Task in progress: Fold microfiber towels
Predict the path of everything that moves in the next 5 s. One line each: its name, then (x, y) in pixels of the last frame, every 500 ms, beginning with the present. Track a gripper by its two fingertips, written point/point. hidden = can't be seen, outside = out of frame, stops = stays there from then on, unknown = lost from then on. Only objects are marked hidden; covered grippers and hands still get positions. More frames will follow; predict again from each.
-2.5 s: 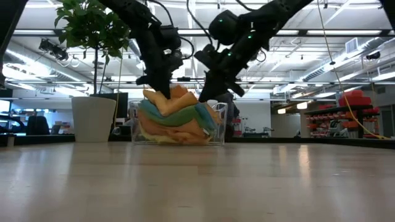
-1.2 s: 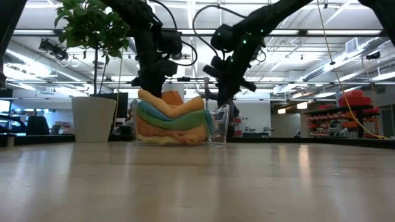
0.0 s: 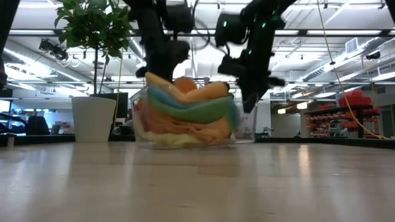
clear plastic bin: (193, 118) (195, 114) (198, 111) (199, 110) (200, 111) (200, 111) (200, 112) (201, 112) (199, 114) (197, 115) (195, 117)
stack of folded microfiber towels: (186, 113) (190, 110) (194, 107) (196, 106) (197, 105) (198, 105) (198, 106) (199, 106) (198, 107) (197, 109) (195, 111)
robot's left gripper: (167, 97)/(168, 97) (167, 90)/(168, 89) (166, 85)/(167, 84) (166, 85)/(168, 83) (164, 85)/(178, 73) (152, 65)/(165, 49) (171, 83)/(174, 66) (177, 46)/(182, 19) (182, 74)/(191, 57) (177, 83)/(187, 73) (173, 97)/(185, 95)
robot's right gripper: (244, 114)/(244, 114) (283, 109)/(284, 109) (296, 87)/(307, 91) (276, 28)/(296, 45) (233, 26)/(237, 54) (196, 63)/(197, 64) (193, 76)/(193, 76) (195, 81)/(195, 81) stops

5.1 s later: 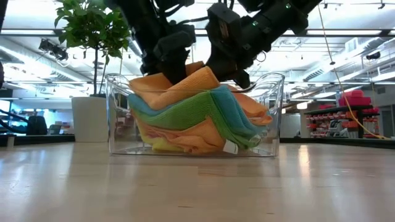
clear plastic bin: (194, 117) (202, 115) (214, 113) (226, 112) (228, 113) (226, 113) (224, 112) (228, 111) (228, 104) (213, 99) (207, 112)
stack of folded microfiber towels: (195, 111) (203, 110) (217, 110) (230, 110) (227, 106) (218, 104) (214, 102) (214, 102) (216, 96) (211, 96) (204, 109)
robot's left gripper: (174, 98)/(186, 95) (178, 97)/(187, 93) (199, 104)/(208, 93) (209, 100)/(213, 95) (208, 85)/(210, 82) (196, 87)/(201, 82) (193, 83)/(197, 79) (191, 85)/(195, 80) (192, 86)/(196, 82) (187, 91)/(192, 87) (179, 105)/(184, 102)
robot's right gripper: (193, 83)/(193, 83) (220, 102)/(220, 103) (251, 104)/(251, 105) (257, 104)/(257, 104) (271, 77)/(271, 78) (261, 46)/(261, 47) (266, 88)/(267, 89) (279, 93)/(284, 102) (287, 107)/(288, 107) (293, 104)/(294, 105) (274, 94)/(285, 101)

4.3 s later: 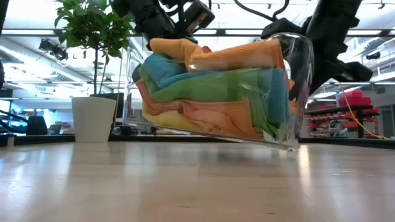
clear plastic bin: (217, 93) (207, 110) (207, 115) (207, 115) (205, 115) (199, 115) (191, 115) (189, 116) (189, 116) (204, 116) (204, 116)
stack of folded microfiber towels: (215, 88) (206, 107) (203, 112) (202, 112) (200, 112) (194, 113) (182, 110) (184, 112) (184, 112) (196, 115) (196, 114)
robot's left gripper: (192, 87)/(197, 83) (180, 100)/(185, 97) (172, 109)/(189, 99) (164, 90)/(187, 70) (186, 25)/outside (203, 65)/(203, 64) (170, 106)/(170, 106) (185, 75)/(185, 75) (157, 76)/(156, 76) (161, 99)/(161, 99) (181, 53)/(181, 52)
robot's right gripper: (292, 103)/(293, 104) (275, 98)/(280, 101) (268, 74)/(283, 87) (244, 23)/(254, 43) (237, 50)/(237, 51) (239, 80)/(239, 81) (248, 89)/(248, 89) (230, 90)/(230, 90) (234, 102)/(234, 103) (246, 111)/(246, 111) (227, 58)/(227, 58)

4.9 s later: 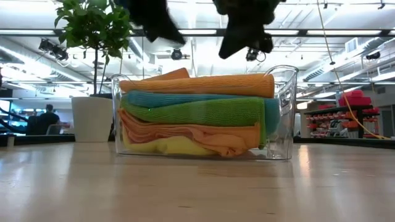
robot's left gripper: (187, 42)/(187, 41) (185, 56)/(185, 55) (179, 97)/(179, 97) (168, 114)/(168, 114) (169, 61)/(169, 60) (155, 99)/(155, 99) (162, 54)/(162, 53) (175, 79)/(175, 78) (169, 104)/(169, 104) (160, 57)/(160, 56) (94, 47)/(94, 46)
robot's right gripper: (221, 58)/(221, 58) (228, 71)/(228, 71) (232, 85)/(232, 86) (242, 94)/(242, 94) (238, 80)/(238, 80) (232, 102)/(233, 102) (236, 70)/(236, 70) (242, 56)/(242, 56) (242, 55)/(242, 55) (240, 41)/(240, 41) (320, 5)/(320, 5)

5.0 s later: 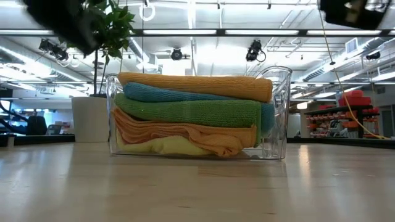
clear plastic bin: (199, 116) (199, 116) (195, 119) (191, 122) stops
stack of folded microfiber towels: (193, 115) (193, 115) (190, 118) (187, 122) stops
robot's left gripper: (94, 47)/(94, 46) (77, 100)/(76, 100) (131, 111)/(131, 111) (148, 114)/(148, 114) (153, 115)/(153, 115) (154, 99)/(154, 99) (122, 64)/(122, 64) (144, 20)/(144, 20) (130, 22)/(129, 22) (111, 28)/(111, 27) (97, 27)/(97, 26)
robot's right gripper: (320, 5)/(320, 5) (280, 115)/(280, 115) (268, 128)/(268, 128) (248, 123)/(248, 123) (241, 124)/(241, 124) (246, 117)/(246, 117) (263, 78)/(263, 79) (214, 29)/(215, 29) (245, 23)/(245, 23) (266, 39)/(266, 39) (279, 66)/(279, 66)

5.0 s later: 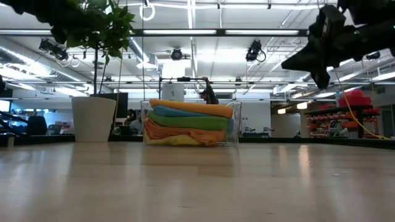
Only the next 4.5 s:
robot's left gripper: (97, 27)/(97, 26) (100, 49)/(100, 49) (101, 65)/(101, 65) (101, 73)/(99, 72) stops
robot's right gripper: (279, 66)/(279, 66) (288, 79)/(288, 79) (292, 87)/(292, 87) (296, 99)/(296, 99) stops

